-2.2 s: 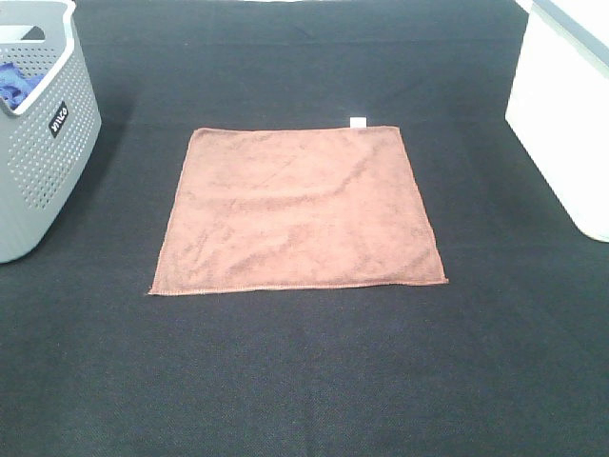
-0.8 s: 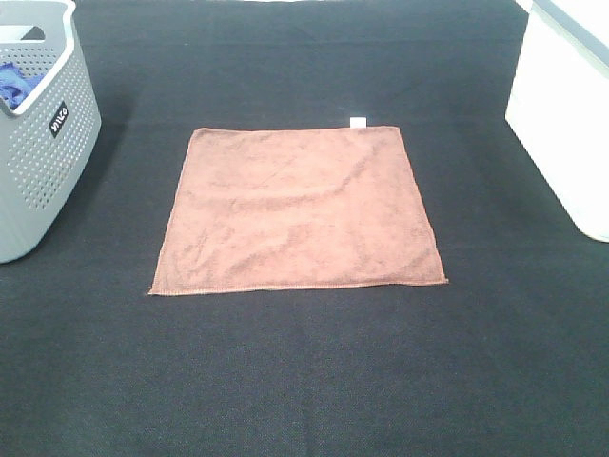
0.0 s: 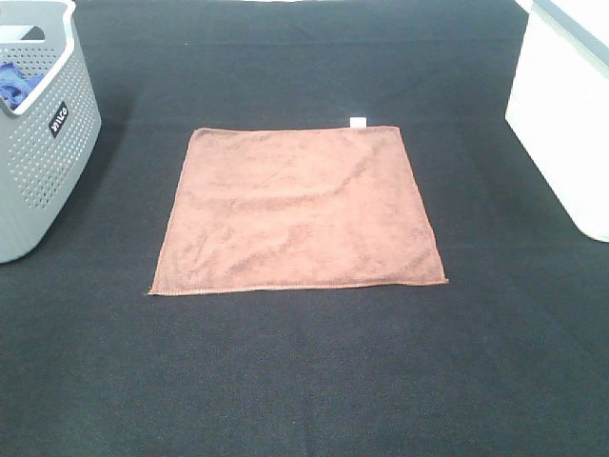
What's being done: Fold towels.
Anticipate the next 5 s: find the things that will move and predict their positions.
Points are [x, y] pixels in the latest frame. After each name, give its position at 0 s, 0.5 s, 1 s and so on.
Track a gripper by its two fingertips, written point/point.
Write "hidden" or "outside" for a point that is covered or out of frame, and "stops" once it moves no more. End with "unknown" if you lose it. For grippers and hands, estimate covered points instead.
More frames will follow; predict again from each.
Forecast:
left gripper: outside outside outside outside outside outside outside [116, 259]/[60, 293] [151, 240]/[102, 275] [171, 241]/[123, 272] [213, 242]/[163, 269]
right gripper: outside outside outside outside outside outside [539, 213]/[597, 241] [460, 224]/[527, 253] [436, 227]/[494, 254] [424, 225]/[478, 250] [412, 224]/[457, 249]

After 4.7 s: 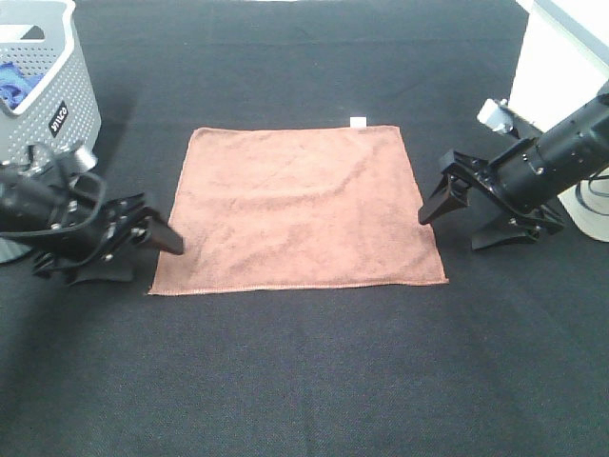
orange towel: [298, 209] [303, 209] [306, 215] [308, 222] [304, 243] [299, 220] [299, 207] [299, 195] stops
left gripper: [183, 251]/[132, 279] [239, 234]/[189, 261] [226, 254]/[196, 270] [208, 276]/[200, 281] [180, 304]/[175, 308] [180, 241]/[176, 245] [196, 205]/[191, 209] [213, 173]/[205, 176] [225, 167]/[178, 180] [209, 176]/[160, 196] [218, 185]/[180, 197]
right gripper: [420, 223]/[472, 248] [404, 225]/[443, 251] [411, 244]/[434, 259] [419, 263]/[426, 268] [436, 290]/[441, 293] [419, 215]/[424, 217] [408, 188]/[412, 190] [396, 166]/[404, 170] [376, 167]/[426, 185] [376, 169]/[429, 187] [376, 170]/[429, 189]

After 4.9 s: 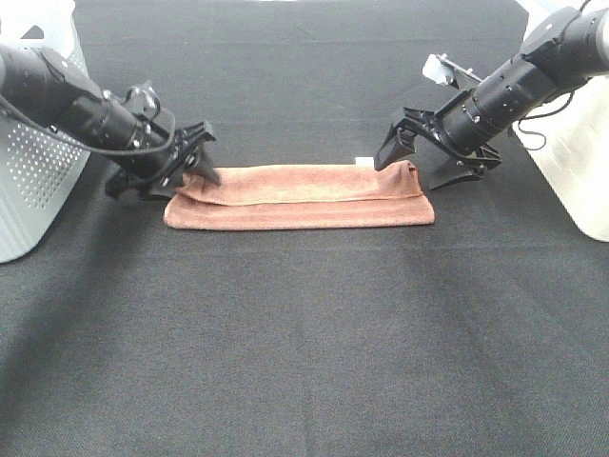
orange towel: [299, 197] [299, 197] [264, 187] [282, 187] [300, 187] [306, 189] [311, 191] [312, 191] [314, 191] stops
left gripper: [220, 183]/[176, 196] [207, 195]/[203, 198] [168, 154]/[165, 157] [238, 147]/[234, 150] [307, 140]/[303, 143] [314, 106]/[293, 119] [313, 69]/[271, 94] [302, 40]/[254, 63] [290, 28]/[242, 46] [285, 33]/[237, 49] outside
right gripper: [376, 169]/[429, 189] [376, 170]/[429, 189] [376, 171]/[429, 190] [380, 182]/[435, 203] [384, 193]/[441, 216] [362, 152]/[418, 183] [337, 103]/[390, 143] [312, 120]/[356, 162] [316, 145]/[351, 188] [347, 147]/[380, 190] outside

